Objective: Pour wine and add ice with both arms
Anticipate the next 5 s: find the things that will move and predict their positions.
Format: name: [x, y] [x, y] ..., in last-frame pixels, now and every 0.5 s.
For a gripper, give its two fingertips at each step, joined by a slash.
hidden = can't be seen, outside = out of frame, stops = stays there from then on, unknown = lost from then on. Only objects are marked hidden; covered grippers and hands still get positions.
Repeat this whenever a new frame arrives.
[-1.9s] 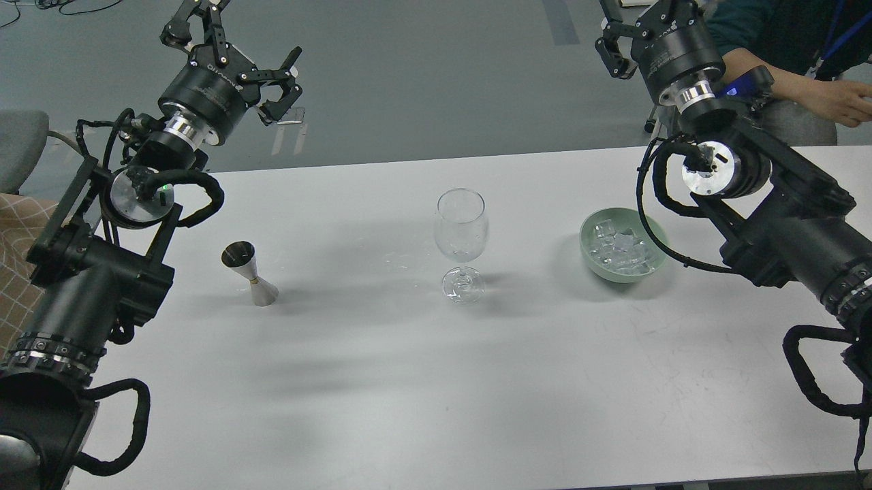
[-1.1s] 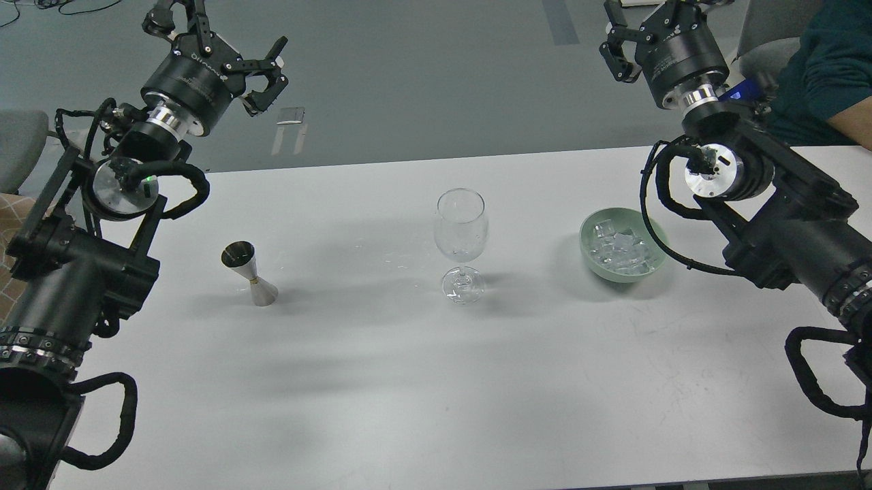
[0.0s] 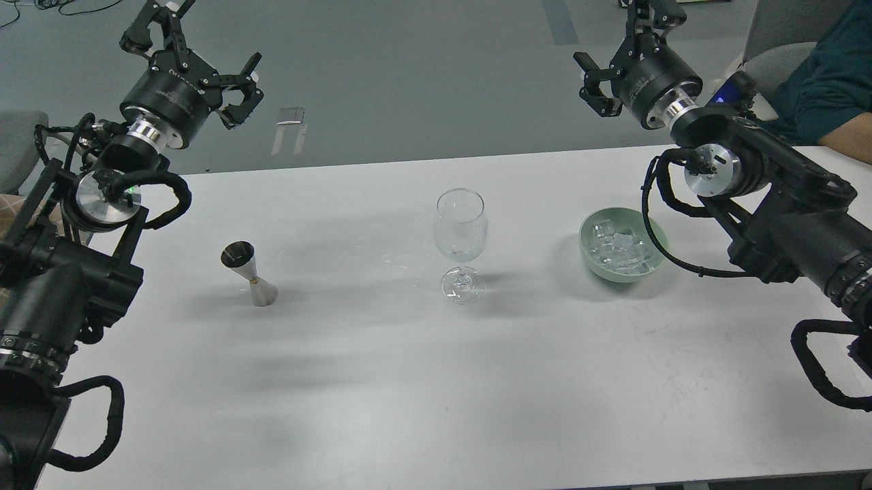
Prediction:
robot's left gripper: outside/[252, 53] [190, 4]/[251, 56] [205, 11]/[262, 66] [113, 132]/[184, 172] [115, 266]/[186, 292] [161, 300]/[224, 319] [199, 280]/[256, 296] [214, 268]/[270, 284] [219, 259]/[272, 273] [233, 257]/[264, 265] [238, 256]/[263, 263]
robot's right gripper: outside/[580, 55] outside/[600, 30] outside/[600, 30] outside/[599, 36] outside/[593, 42] outside/[599, 44] stops

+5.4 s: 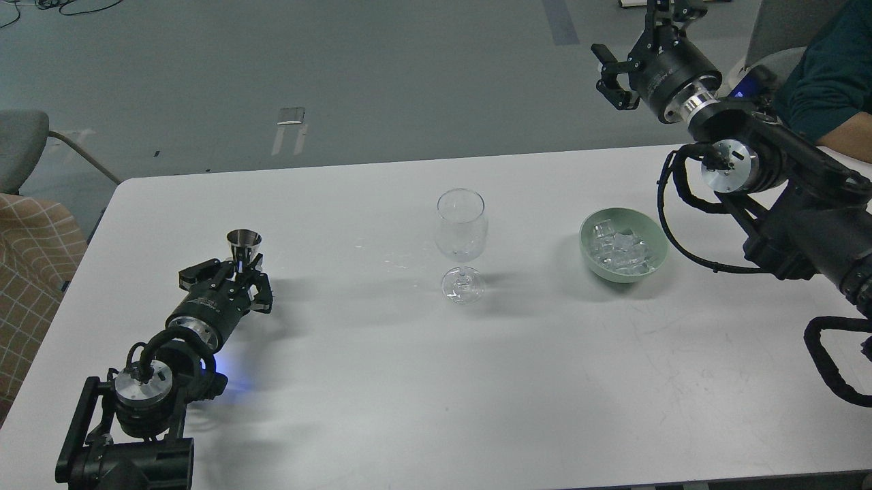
steel jigger: [245, 265] [244, 245] [271, 198] [322, 176] [379, 180] [395, 181] [406, 181] stops
robot's left gripper: [248, 253]/[254, 255] [249, 242]/[251, 242] [273, 182]/[275, 183] [342, 165]/[344, 166] [390, 173]/[392, 175] [414, 182]/[416, 184] [415, 175]/[417, 177] [414, 172]/[416, 175] [411, 171]/[412, 174] [416, 169]/[418, 173] [416, 166]/[418, 170]

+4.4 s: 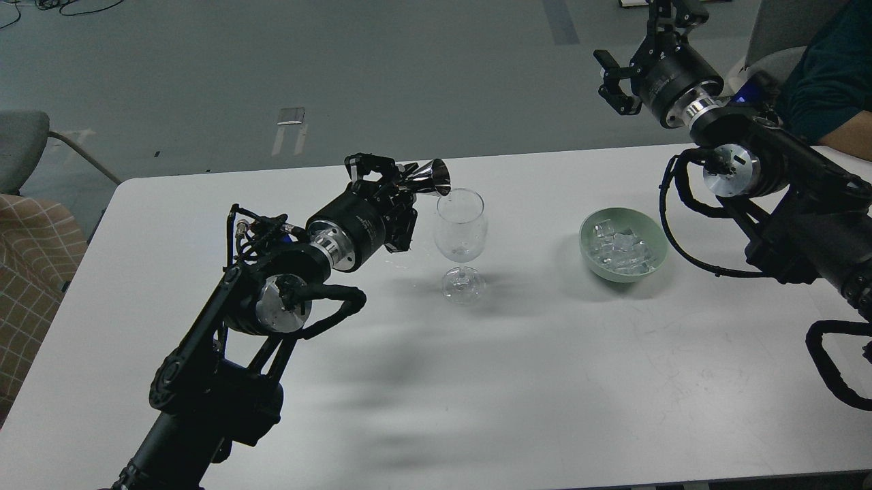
steel jigger: [410, 180] [411, 178] [416, 179] [423, 183] [419, 177] [413, 161] [411, 162] [405, 159] [368, 135] [275, 165] [229, 223]
robot's left gripper: [415, 169]/[417, 173] [416, 166]/[417, 170] [418, 163]/[419, 167] [431, 169]/[432, 173] [427, 163]/[427, 167] [421, 141]/[421, 145] [424, 141]/[424, 146] [416, 137]/[415, 141] [390, 125]/[391, 131] [268, 155]/[275, 159] [233, 219]/[247, 223]

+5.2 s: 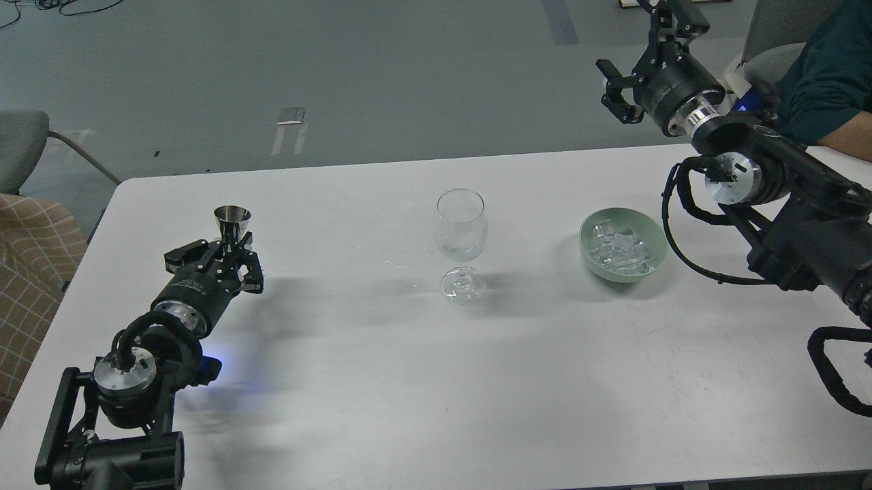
steel jigger: [232, 241] [233, 245] [233, 240] [231, 235] [232, 243] [237, 250] [243, 256] stops
robot's left gripper: [231, 230]/[249, 235] [224, 233]/[257, 241] [223, 228]/[257, 236] [239, 226]/[239, 226] [222, 222]/[250, 228] [220, 224]/[255, 232] [216, 223]/[258, 233] [207, 228]/[264, 242] [186, 247]/[243, 264] [99, 262]/[167, 287] [61, 152]/[129, 198]
robot's right gripper: [640, 1]/[603, 62] [637, 3]/[602, 64] [637, 2]/[602, 63] [637, 2]/[602, 63] [638, 2]/[603, 63] [639, 2]/[604, 63] [638, 2]/[603, 63] [637, 2]/[602, 63] outside/[609, 60] [689, 10]/[663, 75] [661, 129]/[694, 144]

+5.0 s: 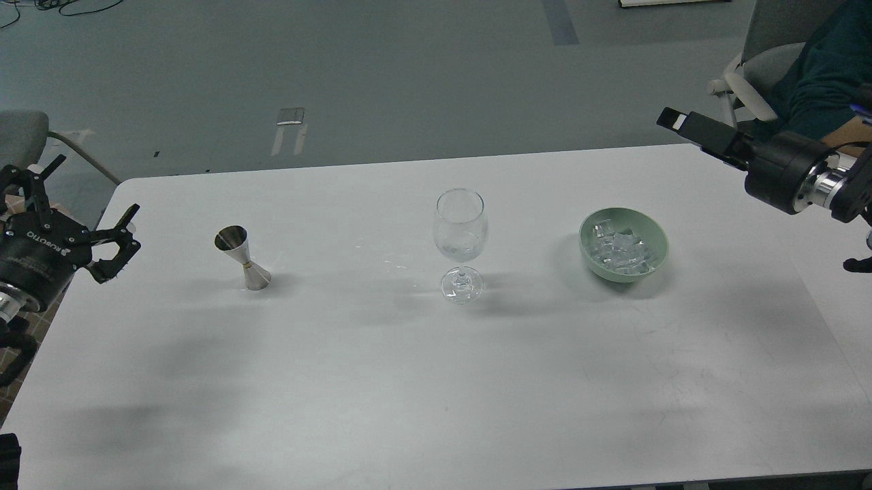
clear ice cube: [612, 241] [612, 241] [612, 241] [612, 241] [612, 241] [612, 241] [612, 241] [612, 241] [612, 240] [591, 187] [535, 163]
robot's left gripper: [61, 156]/[129, 201] [60, 61]/[127, 120] [70, 62]/[136, 121] [76, 66]/[141, 124] [81, 68]/[146, 125] stops
robot's right gripper: [662, 125]/[694, 142] [644, 232]/[685, 213] [626, 264]/[661, 231] [615, 248]/[651, 215] [622, 255]/[640, 237] [611, 249]/[628, 232] [607, 256]/[624, 238] [611, 252]/[621, 241] [609, 249]/[612, 246] [596, 191]/[598, 187] [525, 179]/[528, 174]

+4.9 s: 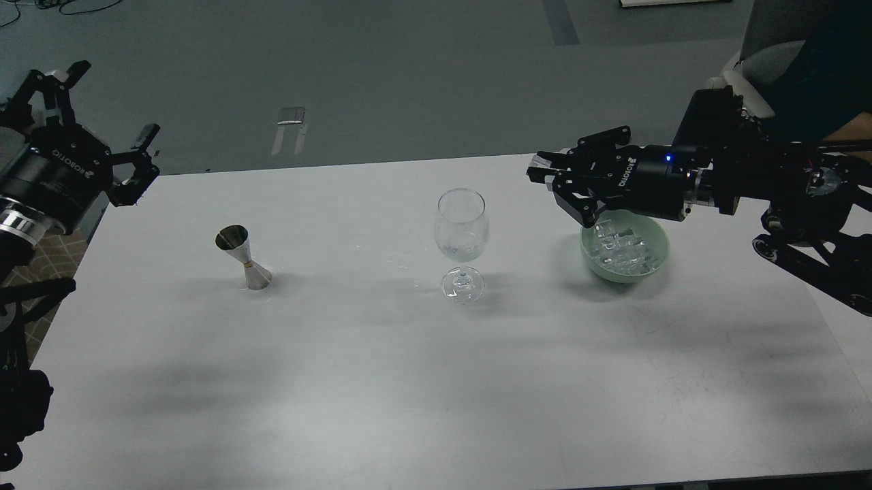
clear ice cube: [540, 163] [494, 156] [449, 151] [440, 164] [457, 160] [461, 170] [461, 183] [458, 192] [462, 245] stops
robot's left gripper: [83, 65]/[149, 122] [86, 65]/[152, 122] [85, 61]/[152, 119] [83, 65]/[150, 122] [82, 65]/[150, 122] [81, 64]/[149, 121] [80, 65]/[147, 122] [79, 65]/[147, 121] [75, 62]/[144, 120] [97, 30]/[165, 92] outside/[235, 50]
robot's right gripper: [533, 176]/[536, 171] [477, 162]/[479, 157] [448, 165]/[451, 160] [442, 182]/[446, 175] [456, 172]/[460, 165] [492, 190]/[496, 183] [469, 206]/[473, 199] [457, 211]/[468, 191] [445, 195]/[474, 150] outside outside

